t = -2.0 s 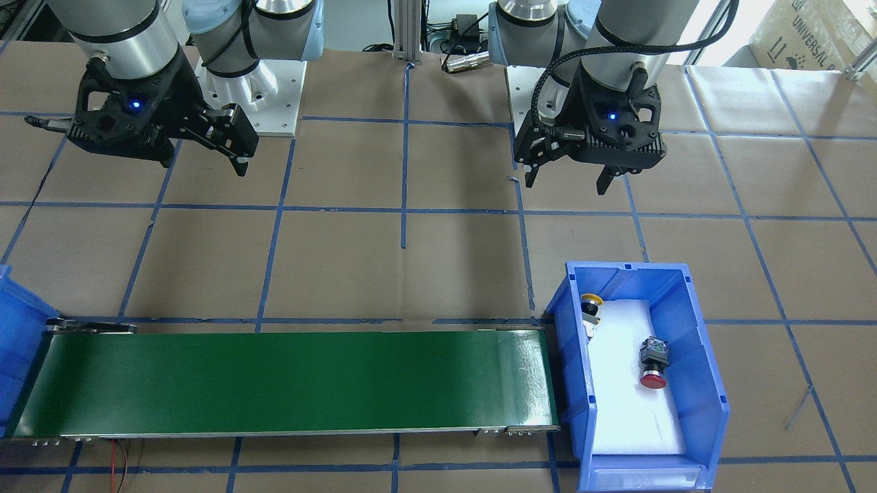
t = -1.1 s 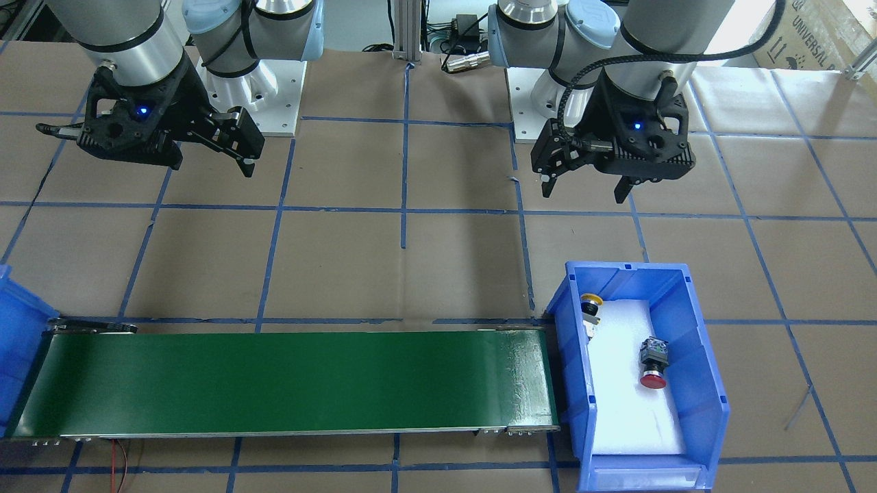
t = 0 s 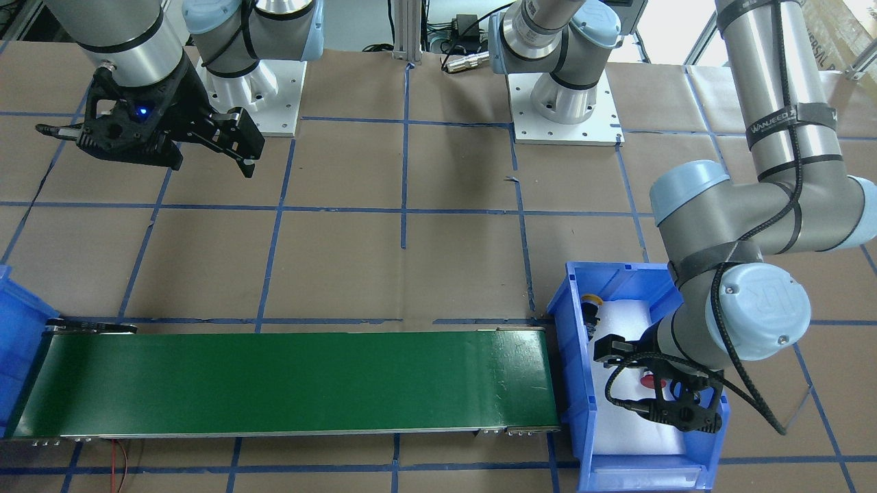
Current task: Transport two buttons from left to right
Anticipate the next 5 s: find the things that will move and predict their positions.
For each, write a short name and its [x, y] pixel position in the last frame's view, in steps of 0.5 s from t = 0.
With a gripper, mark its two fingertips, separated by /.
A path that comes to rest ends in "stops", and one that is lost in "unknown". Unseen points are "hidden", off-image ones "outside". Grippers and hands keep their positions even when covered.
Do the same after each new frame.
red push button: [654, 363] hidden hidden hidden [651, 365] [650, 365] [649, 360] [648, 350] [647, 340] [618, 342] [565, 354]
robot's left gripper: [669, 372]/[609, 361] [673, 404]/[624, 362] [660, 411]/[625, 361] [665, 397]/[636, 350] [669, 392]/[650, 365] [667, 395]/[652, 372] [663, 393]/[650, 372] [657, 387]/[654, 382] [662, 374]/[660, 371] [656, 342]/[654, 338] [542, 365]/[541, 362]

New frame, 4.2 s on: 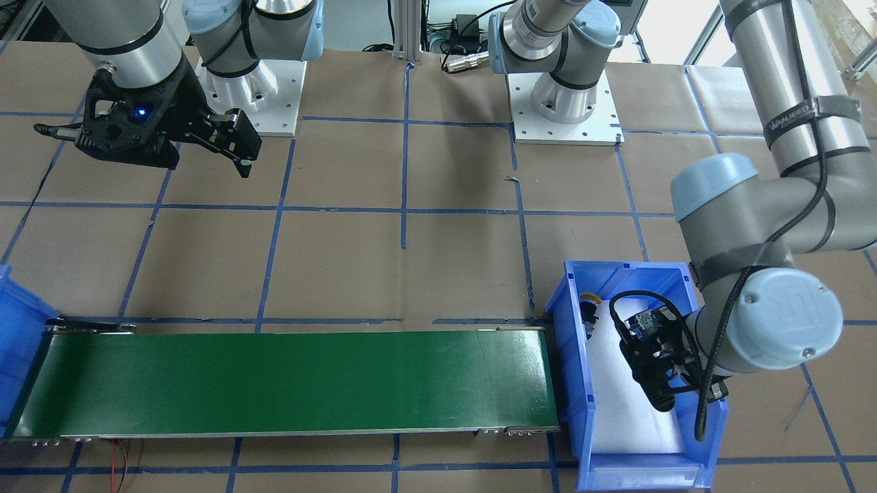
red push button: [647, 336] [594, 347] [541, 359] [488, 371] [482, 370] [476, 368] [470, 367] [462, 368] [454, 368] [445, 368] [437, 368]
robot's left gripper: [667, 361]/[665, 357] [610, 339]/[608, 335] [508, 390]/[507, 386] [495, 391]/[494, 388] [498, 385]/[496, 379] [526, 389]/[512, 341] [653, 360]/[618, 307] [651, 339]/[620, 291] [624, 348]/[596, 304] [607, 348]/[580, 308] [602, 347]/[580, 315]
robot's right gripper: [246, 173]/[180, 165] [245, 174]/[180, 166] [246, 171]/[180, 163] [225, 172]/[157, 160] [235, 178]/[167, 169] [230, 193]/[160, 184] [231, 194]/[159, 189] [239, 202]/[169, 198] [240, 207]/[171, 204] [240, 218]/[172, 217] [223, 262]/[157, 261]

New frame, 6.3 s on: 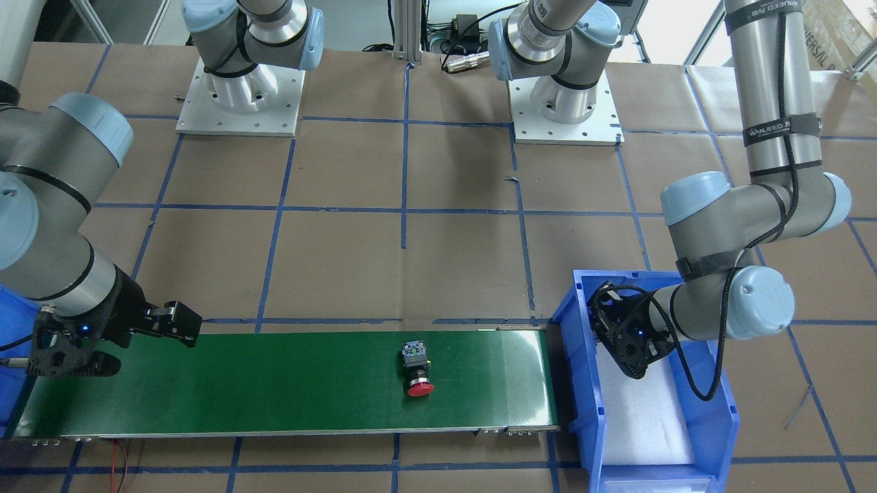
red push button: [417, 368] [408, 368] [400, 368] [392, 368] [384, 368] [376, 369] [368, 369] [360, 370] [352, 370] [344, 370] [335, 370]
yellow push button: hidden hidden [629, 312] [594, 330] [530, 363] [501, 374] [491, 373] [480, 372] [471, 372] [463, 372] [455, 373]
robot's left gripper: [598, 336]/[585, 318] [623, 339]/[608, 320] [661, 313]/[638, 296] [587, 316]/[561, 309] [520, 359]/[496, 355] [507, 375]/[483, 369] [510, 375]/[469, 364] [545, 303]/[484, 287] [585, 200]/[519, 186] [603, 181]/[538, 171] [614, 190]/[547, 183]
robot's right gripper: [192, 341]/[131, 341] [193, 364]/[132, 368] [196, 373]/[136, 379] [198, 375]/[140, 381] stops

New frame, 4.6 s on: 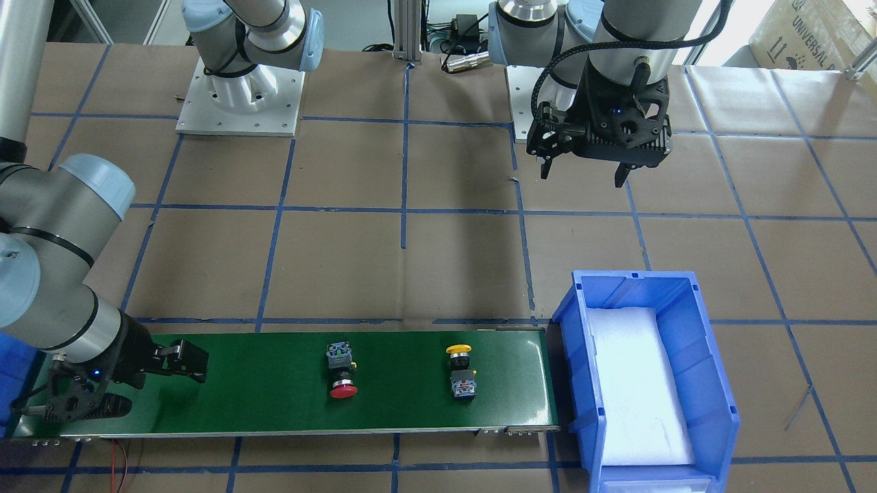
red push button: [341, 370] [333, 370] [324, 370] [315, 371] [306, 371] [298, 371] [289, 371] [281, 371] [273, 371] [264, 371] [255, 371]
yellow push button: [460, 373] [453, 373] [445, 373] [437, 373] [428, 373] [420, 373] [411, 373] [403, 373] [395, 373] [386, 373] [377, 373]
robot's left gripper: [612, 184]/[545, 176] [613, 192]/[547, 184] [624, 190]/[558, 184] stops
robot's right gripper: [202, 376]/[145, 382] [202, 377]/[145, 382] [202, 377]/[146, 382] [204, 376]/[148, 381] [209, 375]/[154, 379] [213, 374]/[159, 378] stops

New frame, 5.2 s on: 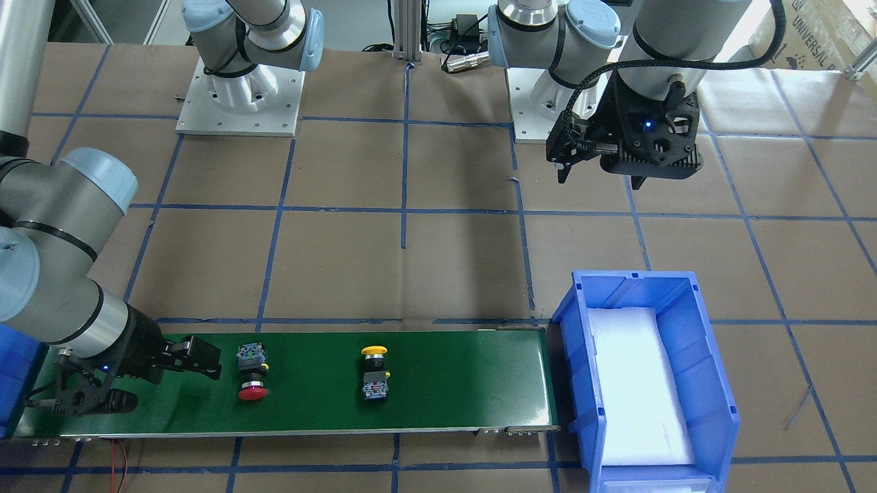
red push button: [252, 371] [243, 372] [235, 372] [226, 373] [216, 373] [208, 373] [200, 374] hidden hidden hidden hidden
yellow push button: [374, 373] [366, 373] [358, 374] [349, 374] [340, 374] [331, 374] [323, 375] [314, 375] [305, 375] [296, 375] [286, 375]
robot's right gripper: [217, 373]/[163, 377] [218, 373]/[164, 377] [218, 372]/[165, 376] [217, 371]/[164, 374] [220, 367]/[168, 370] [226, 355]/[174, 358] [223, 348]/[174, 351] [210, 351]/[185, 352] [147, 337]/[119, 337] [12, 314]/outside outside

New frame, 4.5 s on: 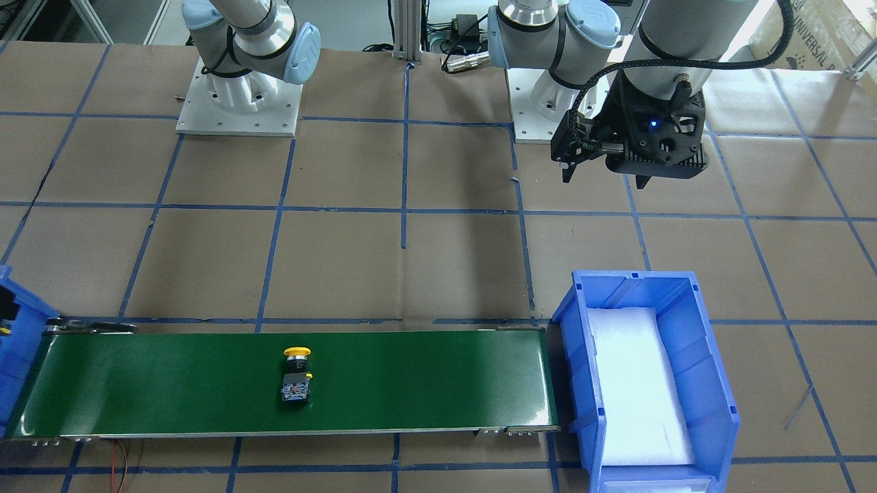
yellow push button: [296, 375] [286, 375] [276, 375] [267, 375] [258, 375] [250, 375] [240, 375] [231, 375] [219, 374] [206, 373] [124, 366]
robot's right gripper: [12, 314]/outside outside outside outside [8, 330]/outside [149, 331]/[81, 336] [206, 349]/[141, 353] [247, 377]/[186, 377] [246, 390]/[188, 390] [217, 383]/[189, 384] [174, 383]/[145, 384]

